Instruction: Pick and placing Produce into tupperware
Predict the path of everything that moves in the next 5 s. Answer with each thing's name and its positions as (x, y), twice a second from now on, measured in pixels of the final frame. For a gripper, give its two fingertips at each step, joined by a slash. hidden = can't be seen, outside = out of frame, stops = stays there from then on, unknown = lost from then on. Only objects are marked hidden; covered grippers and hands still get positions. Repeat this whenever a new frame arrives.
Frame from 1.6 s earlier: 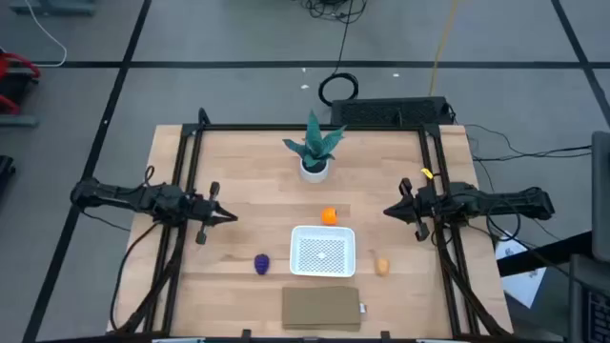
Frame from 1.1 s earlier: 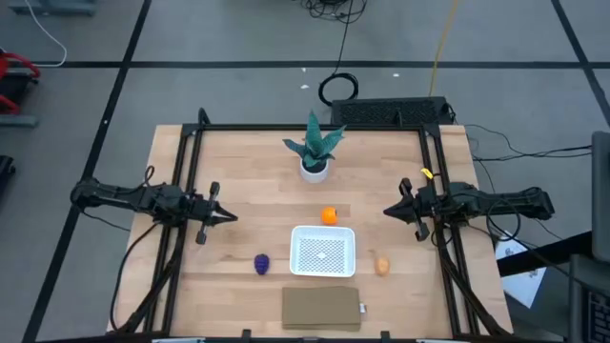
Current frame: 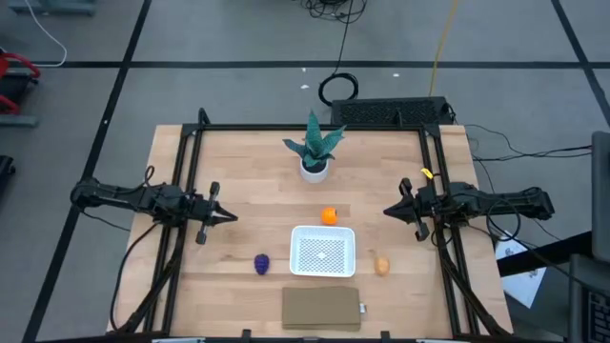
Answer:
robot's left gripper: (238, 218)/(237, 220) (238, 218)/(237, 220) (238, 218)/(237, 220) (238, 218)/(237, 220) (238, 218)/(237, 220) (238, 218)/(237, 220) (238, 217)/(237, 219) (235, 211)/(234, 212) (244, 208)/(244, 210) (248, 212)/(248, 214) (249, 210)/(249, 212)
robot's right gripper: (382, 214)/(382, 214) (382, 214)/(382, 214) (382, 214)/(382, 214) (382, 214)/(382, 214) (382, 214)/(382, 214) (382, 214)/(382, 214) (382, 214)/(382, 214) (382, 214)/(382, 214) (382, 214)/(382, 214) (379, 206)/(379, 206) (370, 200)/(370, 200)

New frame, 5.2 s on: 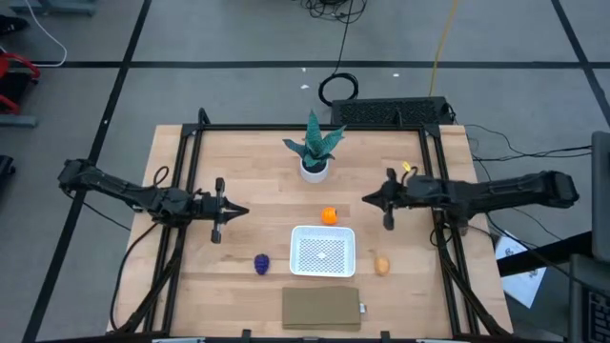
robot's right gripper: (361, 198)/(361, 198) (341, 202)/(341, 202) (337, 202)/(336, 199) (336, 207)/(333, 201) (338, 214)/(327, 199) (337, 223)/(325, 206) (333, 223)/(322, 206) (332, 221)/(325, 210) (331, 218)/(325, 207) (327, 218)/(321, 206) (324, 211)/(319, 198)

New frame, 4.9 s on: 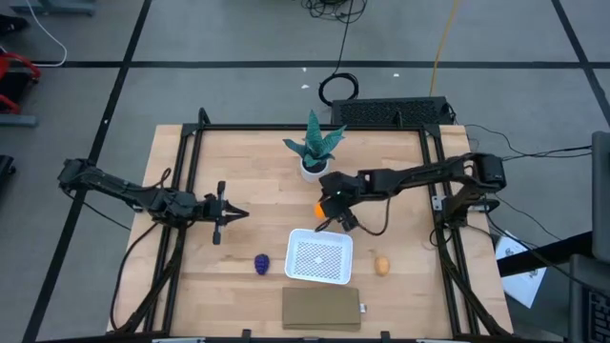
orange toy fruit: (322, 210) (331, 216) (338, 222) (335, 225) (327, 232) (315, 244) (309, 258) stops
robot's right gripper: (324, 213)/(319, 201) (330, 217)/(325, 203) (340, 229)/(335, 214) (339, 229)/(335, 215) (327, 243)/(322, 229) (319, 250)/(312, 237) (315, 261)/(307, 249) (314, 261)/(305, 250) (309, 258)/(301, 246) stops

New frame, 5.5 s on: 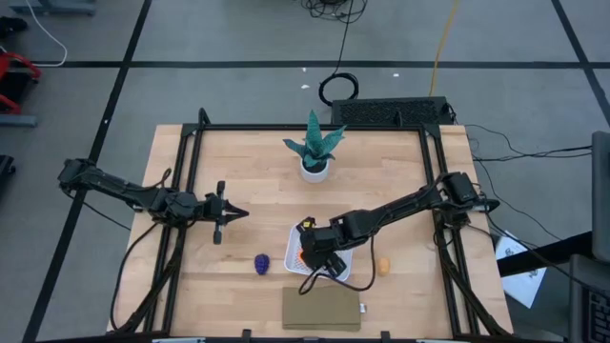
robot's right gripper: (312, 260)/(303, 246) (310, 257)/(301, 244) (309, 261)/(300, 247) (311, 256)/(302, 241) (318, 255)/(311, 239) (333, 256)/(329, 248) (338, 249)/(336, 245) (338, 241)/(336, 237) (335, 242)/(333, 238) (331, 227)/(331, 227) (354, 202)/(354, 202)

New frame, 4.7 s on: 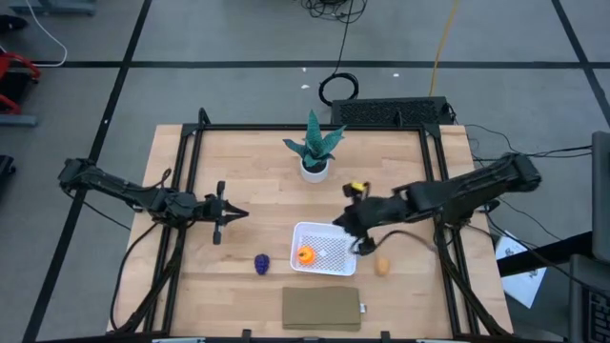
robot's left gripper: (249, 214)/(248, 215) (247, 204)/(247, 206) (246, 204)/(247, 205) (247, 208)/(247, 210) (247, 211)/(247, 212) (247, 211)/(247, 213) (247, 212)/(247, 214) (250, 228)/(249, 229) (254, 241)/(254, 242) (262, 234)/(262, 235) (263, 245)/(263, 246)
robot's right gripper: (335, 221)/(334, 221) (366, 196)/(366, 196) (379, 191)/(379, 191) (382, 193)/(382, 193) (380, 198)/(380, 198) stops

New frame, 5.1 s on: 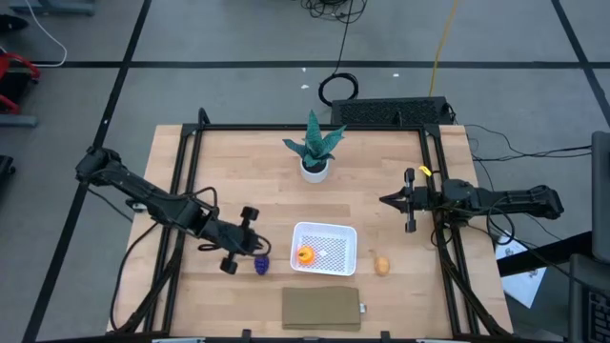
robot's left gripper: (263, 246)/(263, 248) (264, 254)/(262, 257) (273, 242)/(260, 261) (276, 244)/(259, 262) (267, 249)/(250, 264) (275, 253)/(259, 271) (269, 251)/(253, 267) (269, 253)/(252, 262) (268, 261)/(249, 265) (275, 260)/(255, 262) (275, 264)/(255, 267)

